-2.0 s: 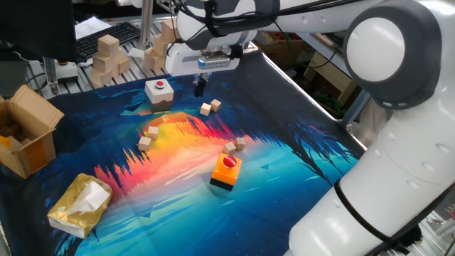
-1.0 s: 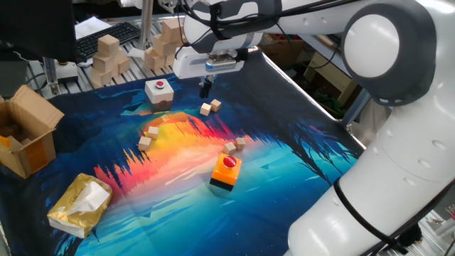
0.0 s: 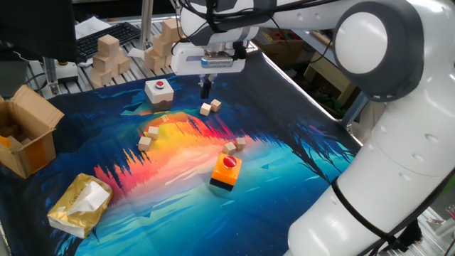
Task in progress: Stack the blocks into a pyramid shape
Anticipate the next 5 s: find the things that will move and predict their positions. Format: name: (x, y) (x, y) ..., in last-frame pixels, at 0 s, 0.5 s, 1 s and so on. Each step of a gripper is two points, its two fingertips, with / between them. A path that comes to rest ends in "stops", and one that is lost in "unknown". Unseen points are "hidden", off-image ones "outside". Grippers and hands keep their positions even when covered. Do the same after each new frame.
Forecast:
gripper: (204, 98)/(204, 98) (204, 98)/(204, 98) (202, 104)/(202, 104) (201, 112)/(201, 112) (202, 114)/(202, 114) (203, 114)/(203, 114) (204, 116)/(204, 116) (217, 125)/(217, 125) (229, 135)/(229, 135) (237, 139)/(237, 139) (238, 143)/(238, 143)

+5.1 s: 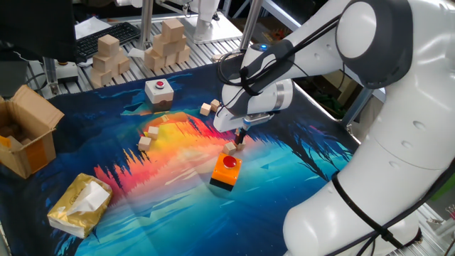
gripper: (238, 143)/(238, 143) (236, 146)/(236, 146) (234, 146)/(234, 146) (234, 146)/(234, 146) (234, 146)/(234, 146) (243, 145)/(222, 150) (240, 149)/(218, 154) stops

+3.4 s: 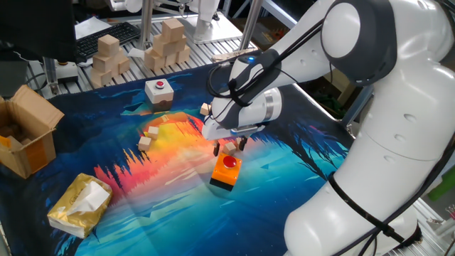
gripper: (239, 150)/(217, 155) (237, 148)/(216, 154) (236, 147)/(215, 153) (237, 147)/(216, 154) (238, 147)/(217, 154) (239, 146)/(219, 153) (239, 146)/(219, 153) (239, 146)/(219, 153) (239, 146)/(219, 153) (232, 148)/(227, 150) (232, 148)/(227, 150)

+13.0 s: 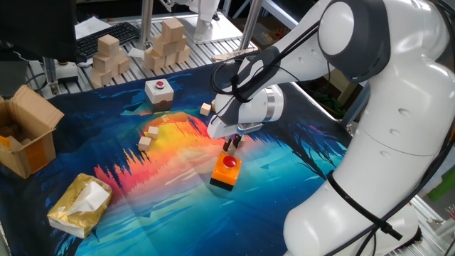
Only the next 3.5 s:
small wooden cube: (230, 149) (230, 149) (230, 149) (230, 149) (230, 149) (230, 149) (230, 149) (227, 137)
gripper: (232, 148)/(227, 150) (232, 148)/(227, 150) (232, 148)/(227, 150) (232, 148)/(227, 150) (232, 148)/(227, 150) (232, 148)/(227, 150) (232, 148)/(226, 150) (230, 137)/(224, 139)

